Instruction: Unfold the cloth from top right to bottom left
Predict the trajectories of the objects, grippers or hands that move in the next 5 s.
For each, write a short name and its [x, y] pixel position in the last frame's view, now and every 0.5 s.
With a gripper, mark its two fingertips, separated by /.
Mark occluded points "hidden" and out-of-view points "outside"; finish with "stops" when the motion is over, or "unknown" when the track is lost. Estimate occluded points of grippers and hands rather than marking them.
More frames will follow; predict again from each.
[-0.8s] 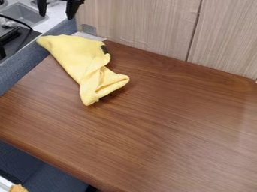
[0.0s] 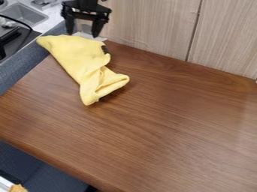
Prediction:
yellow cloth: [83, 65] [83, 65] [83, 65] [82, 66] [82, 66] [82, 66] [82, 65] [81, 75] [77, 84] [67, 93] [65, 95]
black robot gripper: [70, 34]/[94, 37] [82, 43]/[106, 45] [94, 51]/[118, 53] [97, 55]/[109, 57] [99, 59]/[104, 61] [100, 57]/[104, 58] [88, 42]/[92, 44] [60, 59]/[66, 60] [38, 75]/[46, 76] [26, 90]/[38, 91] [19, 88]/[45, 89]

